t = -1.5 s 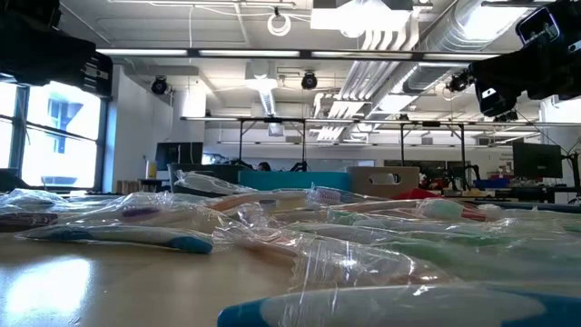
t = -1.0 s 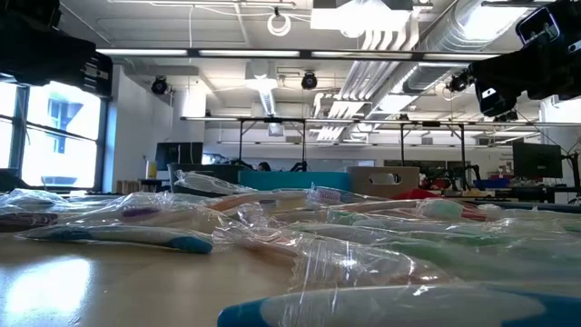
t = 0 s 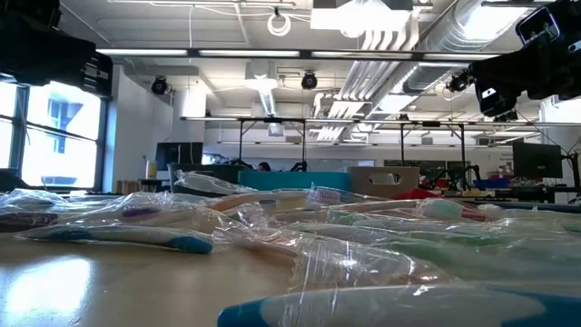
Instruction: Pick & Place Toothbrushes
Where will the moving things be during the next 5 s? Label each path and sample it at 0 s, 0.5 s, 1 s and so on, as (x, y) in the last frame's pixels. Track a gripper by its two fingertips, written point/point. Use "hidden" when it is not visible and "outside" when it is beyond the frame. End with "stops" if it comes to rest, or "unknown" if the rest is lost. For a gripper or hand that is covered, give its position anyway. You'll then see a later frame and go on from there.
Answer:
robot's left gripper: (89, 54)/(89, 54) (89, 54)/(89, 54) (89, 54)/(89, 54) (89, 54)/(89, 54) (89, 54)/(89, 54) (89, 54)/(89, 54) (89, 54)/(89, 54) (89, 53)/(89, 53) (97, 46)/(97, 46) (136, 64)/(136, 64) (148, 70)/(148, 70)
robot's right gripper: (470, 71)/(470, 71) (470, 71)/(470, 71) (470, 71)/(470, 71) (470, 71)/(470, 71) (470, 71)/(470, 71) (454, 72)/(454, 72) (447, 82)/(447, 82) (447, 82)/(447, 82) (447, 82)/(447, 82) (452, 67)/(452, 67) (454, 60)/(454, 60)

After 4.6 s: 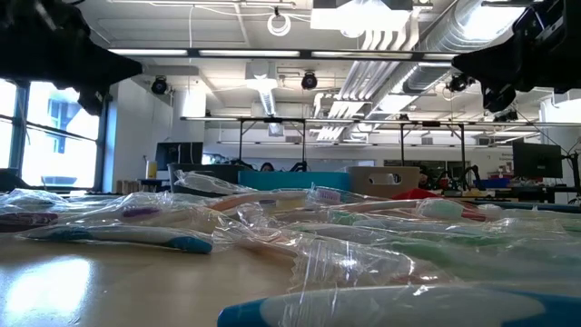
robot's left gripper: (145, 70)/(145, 70) (148, 63)/(148, 63) (147, 53)/(147, 53) (157, 73)/(157, 73) (160, 53)/(160, 53) (160, 61)/(160, 61) stops
robot's right gripper: (453, 64)/(453, 64) (456, 58)/(455, 58) (458, 43)/(458, 43) (456, 39)/(456, 39) (438, 65)/(438, 65) (418, 53)/(418, 53) (432, 77)/(432, 77) (468, 136)/(469, 136) (462, 156)/(462, 156) (472, 162)/(472, 162) (475, 168)/(489, 168)

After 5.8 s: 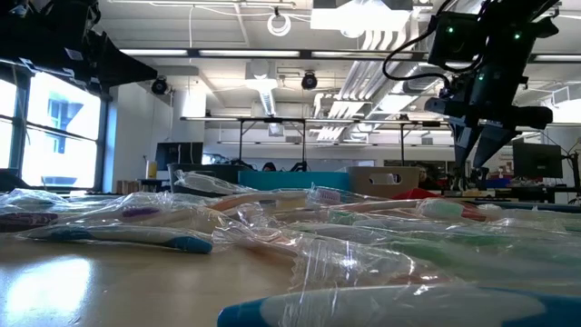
plastic-wrapped purple and white toothbrush: (501, 214) (501, 214) (501, 214) (501, 214) (501, 214) (501, 214) (498, 208) (486, 185) (441, 135) (393, 87) (369, 89)
robot's right gripper: (460, 166)/(476, 168) (456, 163)/(472, 165) (459, 171)/(476, 173) (476, 197)/(496, 196) (487, 214)/(508, 212) (496, 218)/(506, 216) (503, 218)/(505, 217) (482, 185)/(484, 185) (437, 134)/(438, 135) (383, 82)/(384, 83) (364, 89)/(365, 90)

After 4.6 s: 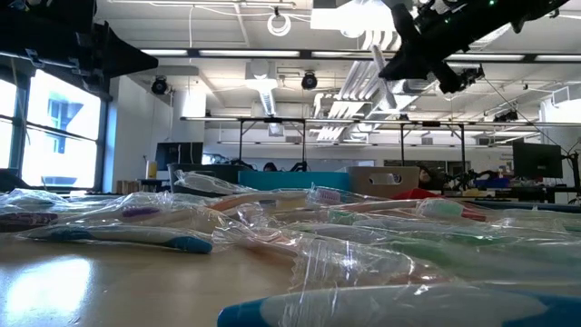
plastic-wrapped purple and white toothbrush: (384, 77) (366, 92) (351, 113) (360, 149) (367, 164) (374, 171) (374, 171) hidden hidden hidden hidden
robot's right gripper: (379, 77)/(380, 78) (363, 96)/(364, 96) (350, 121)/(351, 121) (365, 158)/(366, 158) (370, 169)/(371, 170) (378, 174)/(379, 174) (377, 173)/(381, 173) (371, 156)/(378, 158) (370, 122)/(370, 122) (364, 111)/(364, 111) (359, 85)/(359, 86)

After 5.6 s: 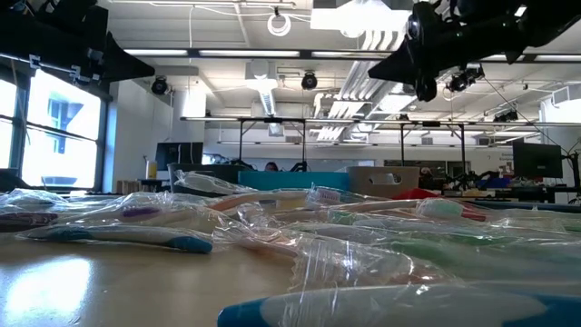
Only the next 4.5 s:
robot's left gripper: (156, 70)/(156, 70) (156, 70)/(156, 70) (157, 70)/(157, 70) (163, 68)/(163, 68) (161, 58)/(161, 58) (156, 71)/(156, 71) (165, 93)/(165, 93) (167, 100)/(167, 100) (178, 101)/(178, 101) (177, 115)/(177, 115)
robot's right gripper: (368, 74)/(368, 74) (368, 70)/(368, 70) (368, 63)/(368, 63) (367, 55)/(367, 56) (371, 66)/(371, 66) (382, 55)/(382, 55) (385, 51)/(385, 51) (383, 56)/(383, 56) stops

